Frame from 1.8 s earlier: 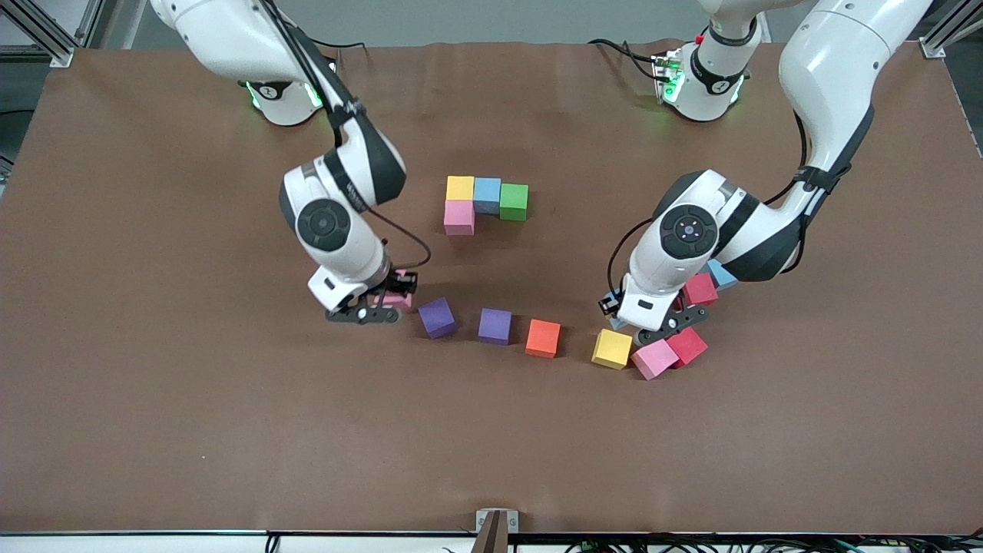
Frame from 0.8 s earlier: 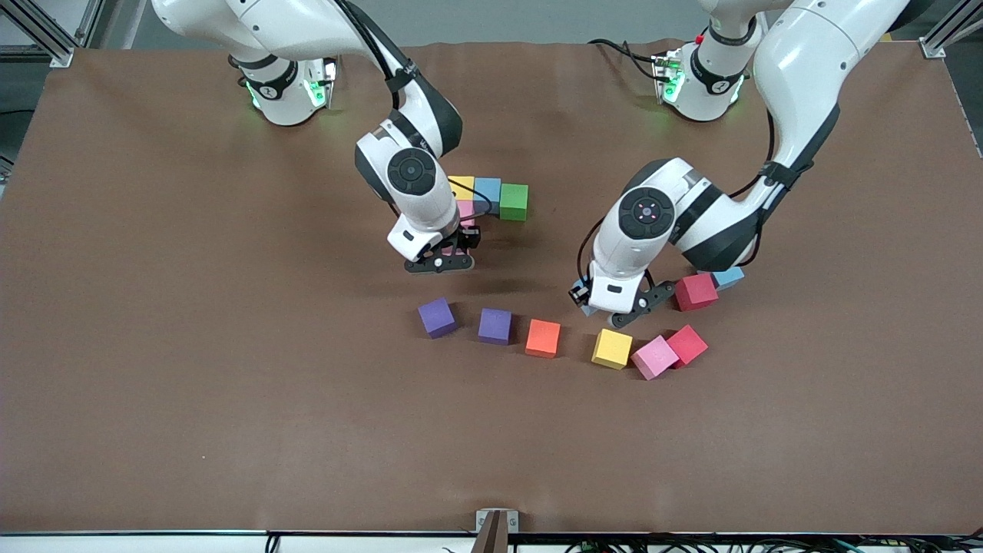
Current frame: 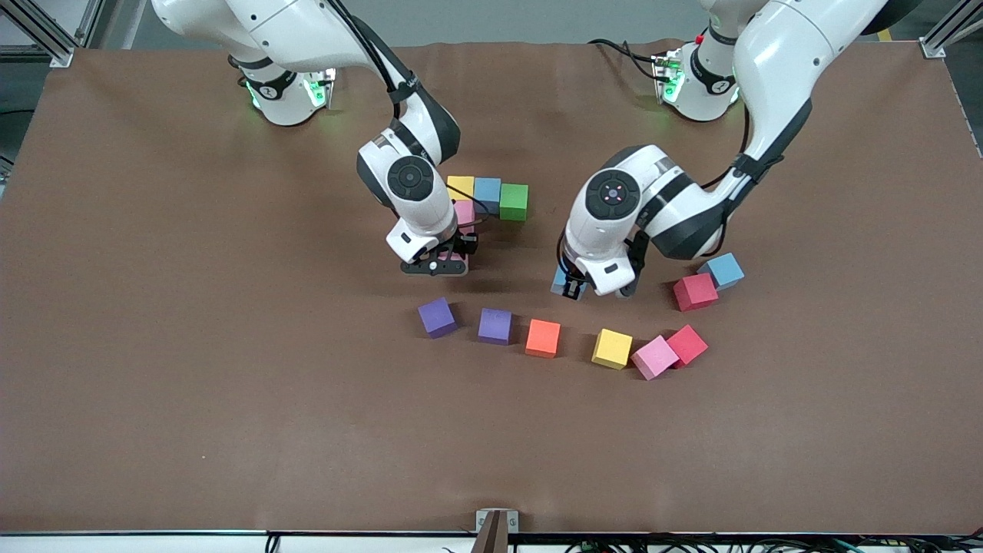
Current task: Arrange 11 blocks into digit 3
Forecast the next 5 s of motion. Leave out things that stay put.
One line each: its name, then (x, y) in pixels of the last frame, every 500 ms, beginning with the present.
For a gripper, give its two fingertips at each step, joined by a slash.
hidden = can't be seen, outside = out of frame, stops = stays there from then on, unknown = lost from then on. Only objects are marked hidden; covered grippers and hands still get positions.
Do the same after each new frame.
light blue block: (568, 280) (559, 267) (553, 262) (550, 263) (549, 265) (547, 266) (547, 266) (547, 266) (547, 266) (546, 266) (534, 257)
robot's left gripper: (572, 288)/(579, 266) (566, 276)/(565, 253) (560, 268)/(559, 246) (558, 271)/(556, 250) (556, 272)/(556, 251) (555, 273)/(554, 251) (555, 274)/(554, 252) (554, 275)/(553, 253) (553, 275)/(552, 253) (552, 275)/(552, 253) (541, 266)/(542, 245)

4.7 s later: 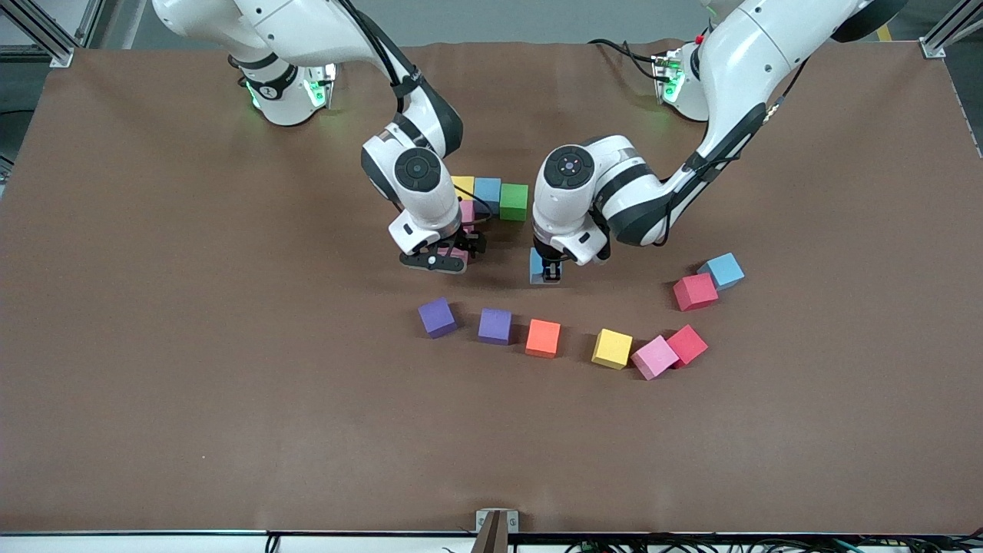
light blue block: (545, 266) (527, 253) (505, 245) (494, 249) (489, 250) (484, 249) (481, 251) (482, 254) stops
purple block: (436, 316) (436, 316) (436, 316) (436, 316) (436, 316) (436, 316) (436, 315) (435, 312) (434, 309) (434, 300) (439, 288)
robot's left gripper: (551, 274)/(551, 252) (533, 259)/(534, 238) (510, 250)/(512, 230) (499, 254)/(501, 234) (495, 256)/(497, 236) (491, 255)/(494, 236) (486, 254)/(488, 235) (486, 266)/(490, 231) (502, 287)/(503, 250) (503, 302)/(507, 265) (517, 334)/(520, 296)
robot's right gripper: (434, 249)/(473, 254) (397, 261)/(438, 273) (342, 292)/(376, 317) (376, 309)/(403, 341) (415, 299)/(440, 332) (421, 299)/(444, 331) (425, 303)/(445, 333) (424, 314)/(442, 330) (414, 313)/(437, 317) (419, 298)/(441, 299) (427, 287)/(448, 287)

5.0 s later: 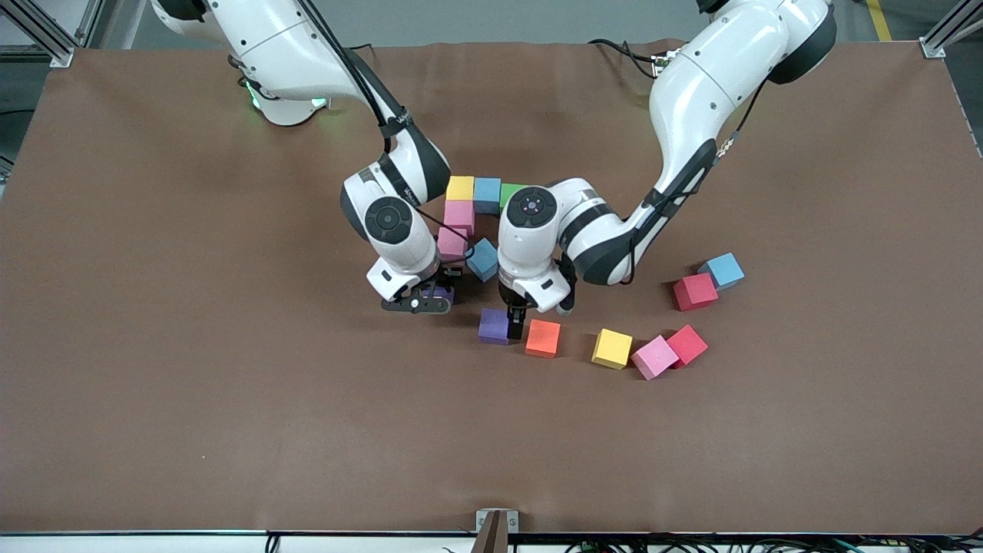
purple block: (495, 326) (495, 326) (495, 326) (495, 325) (495, 321) (497, 308) (501, 292) (502, 280) (503, 272) (505, 266) (507, 261)
robot's left gripper: (517, 331)/(521, 293) (507, 345)/(511, 308) (501, 341)/(506, 304) (501, 338)/(505, 309) (501, 333)/(506, 310) (502, 314)/(508, 292) (508, 299)/(515, 277) (509, 287)/(517, 265) (511, 277)/(518, 255) (513, 274)/(518, 252) (518, 269)/(521, 246)
robot's right gripper: (426, 288)/(448, 288) (428, 283)/(450, 283) (429, 279)/(450, 280) (434, 274)/(456, 276) (439, 274)/(461, 276) (449, 282)/(471, 284) (448, 286)/(469, 288) (429, 291)/(451, 292) (443, 280)/(465, 281) stops

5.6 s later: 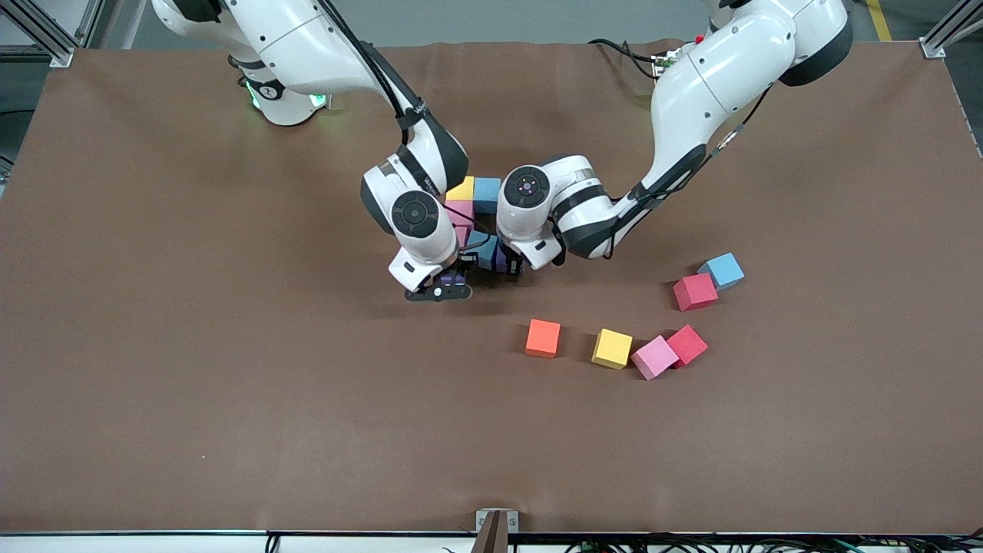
robot's left gripper: (518, 266)/(520, 243) (517, 262)/(519, 240) (516, 260)/(518, 238) (516, 259)/(517, 237) (516, 258)/(517, 236) (515, 257)/(516, 234) (515, 257)/(516, 234) (521, 257)/(522, 221) (521, 248)/(522, 211) (525, 253)/(525, 214) (547, 296)/(550, 255)
robot's right gripper: (439, 273)/(461, 272) (439, 274)/(460, 272) (436, 276)/(458, 274) (437, 272)/(459, 270) (433, 273)/(467, 270) (408, 277)/(451, 275) (335, 302)/(379, 308) (317, 301)/(360, 309) (344, 298)/(386, 314) (393, 294)/(430, 318) (439, 304)/(470, 333)

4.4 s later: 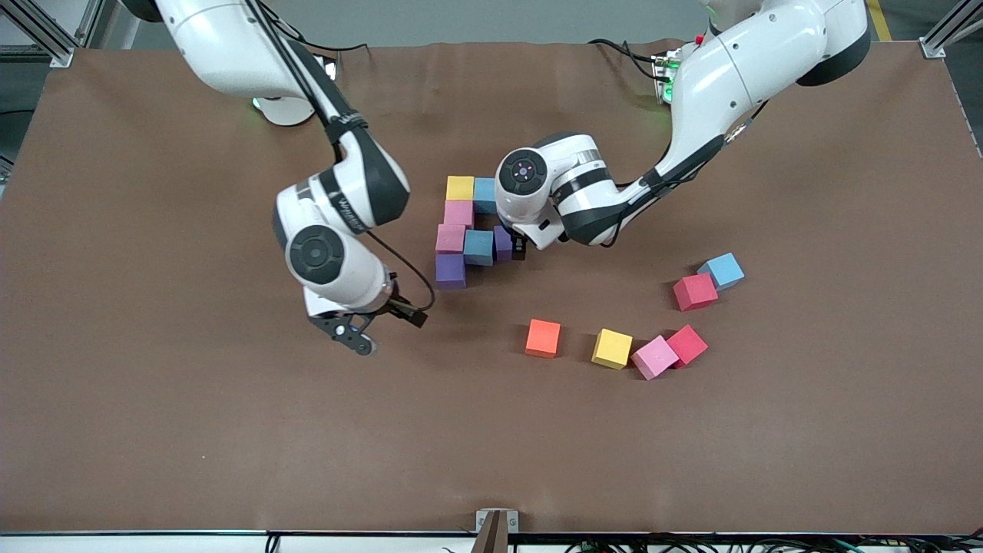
orange block: (542, 338) (542, 338) (542, 338) (542, 338) (542, 338) (542, 338) (542, 338) (542, 338) (542, 338) (527, 333) (511, 326)
yellow block: (611, 349) (611, 349) (611, 349) (611, 349) (611, 349) (611, 349) (611, 349) (603, 348) (587, 347) (567, 340) (546, 332)
robot's left gripper: (524, 248)/(525, 209) (537, 286)/(540, 246) (597, 324)/(602, 282) (626, 347)/(633, 306) (622, 359)/(632, 319) (614, 362)/(625, 324) (610, 364)/(621, 327) (607, 360)/(614, 337) (587, 356)/(593, 333) (574, 352)/(579, 329) (546, 342)/(551, 320)
robot's right gripper: (380, 295)/(417, 318) (429, 301)/(461, 330) (462, 310)/(491, 341) (431, 312)/(459, 345) (421, 313)/(445, 349) (422, 313)/(442, 351) (424, 315)/(440, 355) (426, 315)/(441, 355) (467, 322)/(469, 366) (478, 318)/(475, 362) (478, 318)/(475, 362)

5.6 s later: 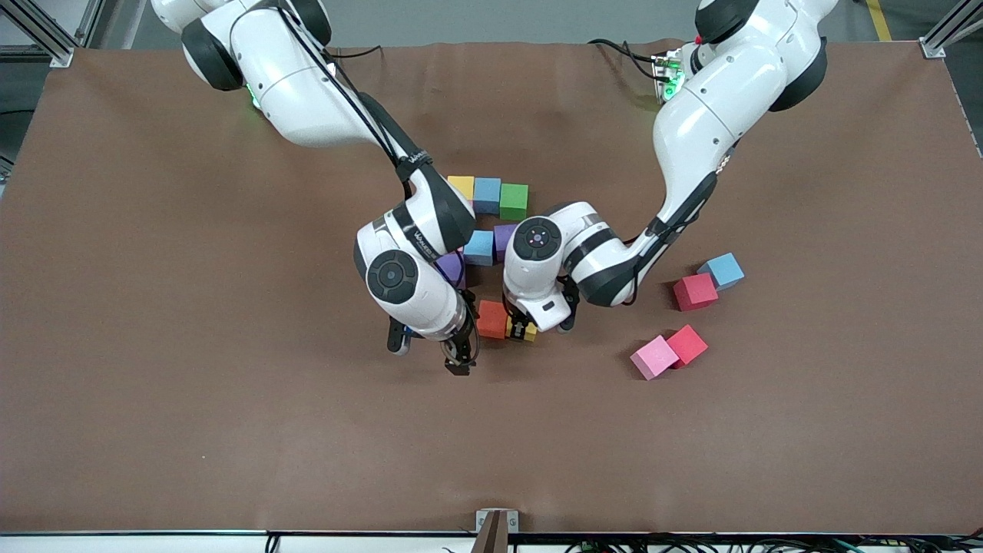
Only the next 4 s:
orange block: (491, 320) (476, 314) (464, 309) (457, 305) (452, 303) stops
yellow block: (522, 323) (505, 316) (493, 309) (487, 305) (483, 302) stops
robot's left gripper: (521, 329)/(526, 307) (504, 319)/(508, 297) (492, 317)/(496, 295) (489, 314)/(492, 292) (483, 307)/(487, 286) stops
robot's right gripper: (476, 319)/(472, 363) (465, 306)/(464, 348) (459, 298)/(458, 340) (454, 290)/(453, 331) (450, 287)/(449, 329) (426, 297)/(430, 339) (349, 297)/(368, 338) (259, 282)/(292, 316) (169, 289)/(214, 308)

